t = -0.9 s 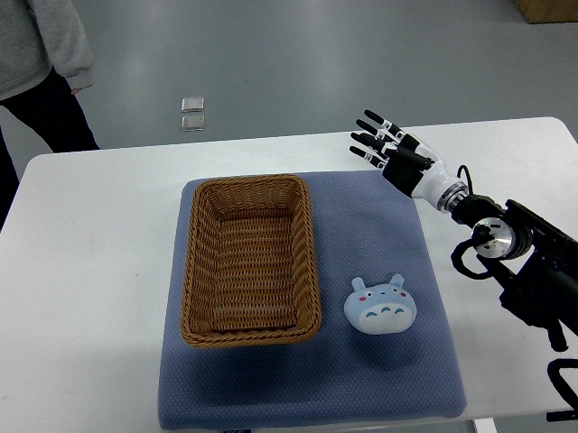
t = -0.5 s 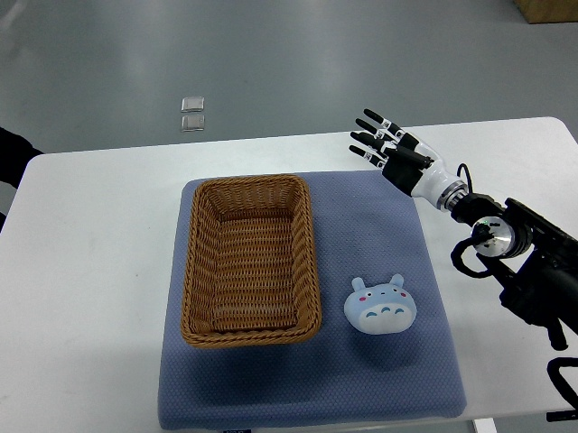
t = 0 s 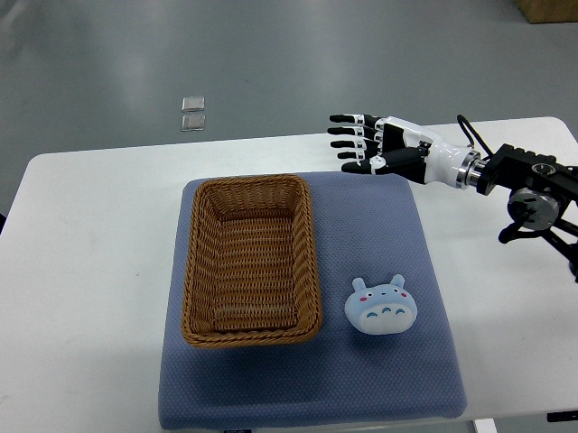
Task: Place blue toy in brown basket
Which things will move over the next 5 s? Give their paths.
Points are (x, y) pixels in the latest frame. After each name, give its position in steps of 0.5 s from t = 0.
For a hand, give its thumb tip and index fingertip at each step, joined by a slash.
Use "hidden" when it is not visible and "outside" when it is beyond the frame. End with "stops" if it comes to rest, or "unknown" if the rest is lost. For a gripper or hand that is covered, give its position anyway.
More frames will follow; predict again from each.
blue plush toy: (380, 309) (380, 309) (380, 309) (380, 309) (380, 309) (380, 311) (379, 293) (334, 229) (280, 236) (236, 262) (237, 262)
five-fingered robot hand: (342, 168)/(331, 118) (375, 232)/(345, 179) (408, 295)/(360, 240) (407, 314)/(359, 259) (403, 326)/(356, 271) (397, 333)/(362, 279) (388, 300)/(367, 263) (342, 233)/(325, 199) (287, 240)/(270, 208) (240, 266)/(225, 237) (244, 256)/(218, 198)

